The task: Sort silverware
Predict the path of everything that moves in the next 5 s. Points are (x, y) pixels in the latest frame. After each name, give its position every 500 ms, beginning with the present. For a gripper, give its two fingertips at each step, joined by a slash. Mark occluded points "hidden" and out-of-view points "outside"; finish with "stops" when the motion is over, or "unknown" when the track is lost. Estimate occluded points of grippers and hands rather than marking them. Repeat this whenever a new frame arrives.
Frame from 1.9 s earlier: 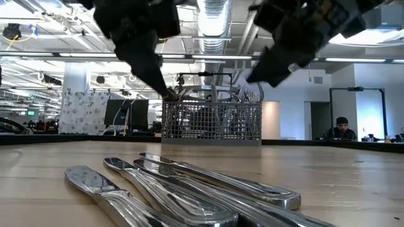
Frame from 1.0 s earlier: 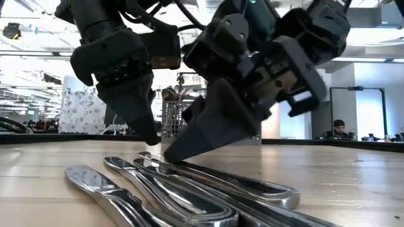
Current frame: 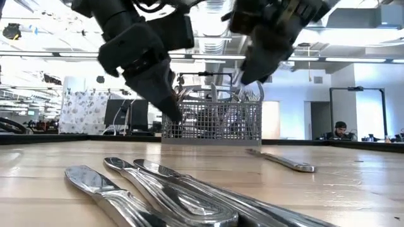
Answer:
robot's left gripper: (180, 118)/(178, 118) (204, 109)/(203, 107) (218, 132)/(220, 130) (230, 146)/(230, 149) (239, 151)/(248, 141) (237, 163)/(248, 152) (230, 167)/(239, 159) (234, 161)/(241, 156) (248, 143)/(242, 151) (251, 146)/(246, 154) (255, 155)/(249, 163)
robot's right gripper: (241, 84)/(241, 84) (285, 110)/(285, 111) (272, 125)/(272, 127) (282, 133)/(281, 136) (283, 134)/(279, 133) (275, 156)/(270, 153) (271, 156)/(267, 152) (272, 156)/(269, 153) (270, 145)/(269, 146) (272, 146)/(271, 147) (276, 150)/(275, 151)

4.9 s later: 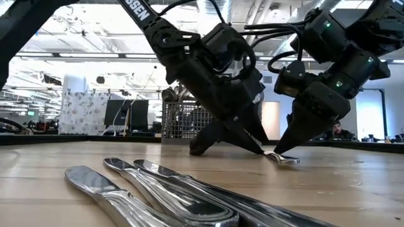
silver table knife: (280, 158) (280, 159) (280, 160) (273, 153) (290, 151) (270, 120) (271, 120) (259, 95) (235, 58) (230, 66) (231, 95)
robot's left gripper: (255, 159)/(249, 166) (252, 158)/(245, 166) (254, 162)/(246, 170) (250, 172)/(246, 176) (241, 154)/(240, 154) (244, 103)/(244, 103) (247, 100)/(247, 100) (220, 89)/(220, 88) (156, 16)/(158, 11) (128, 16)/(130, 10) (133, 26)/(133, 19)
robot's right gripper: (276, 150)/(275, 151) (278, 154)/(277, 154) (274, 160)/(272, 158) (264, 161)/(264, 159) (272, 142)/(272, 142) (276, 107)/(276, 112) (260, 121)/(260, 121) (245, 96)/(245, 96) (224, 51)/(224, 51) (220, 62)/(220, 62) (228, 44)/(229, 53)

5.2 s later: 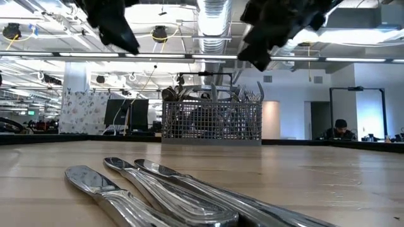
silver table knife: (234, 199) (234, 199) (233, 199) (232, 199) (235, 199) (237, 199) (239, 199) (243, 195) (242, 173) (237, 158) (234, 158)
silver table knife: (121, 202) (121, 202) (121, 202) (121, 202) (121, 202) (121, 202) (118, 202) (110, 203) (102, 203) stops
robot's left gripper: (138, 51)/(138, 45) (156, 92)/(155, 88) (151, 95)/(152, 90) (150, 93)/(150, 87) (150, 92)/(150, 87) (150, 92)/(150, 86) (149, 92)/(149, 86) (148, 92)/(149, 86) (148, 91)/(148, 86) (157, 89)/(156, 84) (177, 93)/(177, 93)
robot's right gripper: (243, 43)/(238, 58) (216, 86)/(213, 88) (158, 135)/(158, 135) (162, 163)/(162, 163) (198, 180)/(198, 180) (160, 148)/(160, 148) (143, 122)/(143, 122) (141, 162)/(141, 162) (186, 173)/(186, 173) (209, 106)/(209, 106) (254, 119)/(256, 123)

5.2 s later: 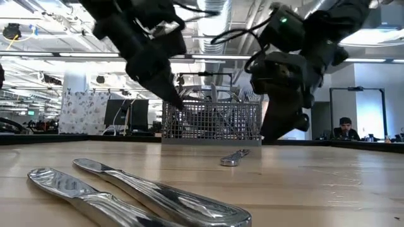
robot's left gripper: (183, 106)/(182, 106) (208, 150)/(208, 152) (229, 146)/(226, 152) (234, 158)/(226, 167) (236, 158)/(227, 167) (225, 136)/(227, 136) (232, 156)/(238, 149) (227, 161)/(234, 154) (225, 160)/(233, 154) (231, 171)/(239, 165) (233, 171)/(241, 166)
robot's right gripper: (262, 133)/(265, 139) (259, 140)/(260, 140) (255, 152)/(256, 152) (252, 154)/(254, 154) (255, 155)/(256, 155) (256, 156)/(257, 155) (256, 156)/(257, 155) (259, 158)/(259, 157) (259, 159)/(259, 157) (256, 158)/(255, 156) (247, 159)/(247, 157)

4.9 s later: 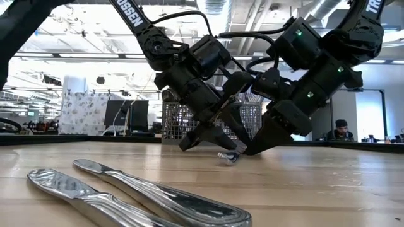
silver table knife: (232, 155) (221, 152) (216, 102) (215, 58) (217, 96) (220, 114) stops
silver table knife: (168, 197) (168, 197) (168, 197) (168, 197) (168, 197) (168, 197) (168, 197) (168, 197) (184, 192) (215, 175) (231, 155)
robot's left gripper: (233, 172)/(241, 166) (238, 166)/(239, 166) (237, 66)/(237, 66) (209, 28)/(209, 28) (214, 74)/(214, 74) (182, 49)/(181, 45) (127, 56)/(121, 41) (133, 110)/(128, 91) (110, 163)/(100, 156) (185, 163)/(189, 162) (214, 135)/(221, 134)
robot's right gripper: (248, 159)/(248, 157) (245, 152)/(246, 150) (257, 89)/(257, 91) (261, 91)/(262, 93) (269, 100)/(270, 102) (274, 100)/(274, 101) (253, 78)/(252, 81) (272, 139)/(268, 140) (276, 139)/(272, 140) (276, 141)/(272, 142) (270, 146)/(268, 146)

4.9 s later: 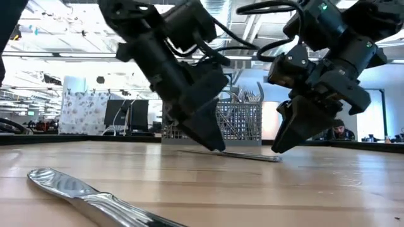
silver table knife: (232, 155) (230, 154) (230, 155) (232, 155) (233, 154) (233, 154) (233, 155) (232, 155) (232, 154) (235, 148) (241, 139)
robot's left gripper: (215, 145)/(222, 145) (181, 126)/(183, 129) (210, 157)/(215, 161) (212, 145)/(216, 149) (209, 143)/(212, 145) (209, 149)/(212, 150) (222, 147)/(214, 155) (226, 154)/(218, 161) (228, 156)/(220, 164) (215, 165)/(215, 165) (219, 94)/(219, 94)
robot's right gripper: (275, 148)/(271, 148) (232, 115)/(233, 117) (235, 155)/(236, 156) (232, 126)/(233, 129) (238, 133)/(240, 134) (235, 149)/(237, 150) (236, 150)/(238, 151) (237, 151)/(239, 152) (234, 157)/(234, 157) (232, 155)/(233, 155) (256, 99)/(257, 101)

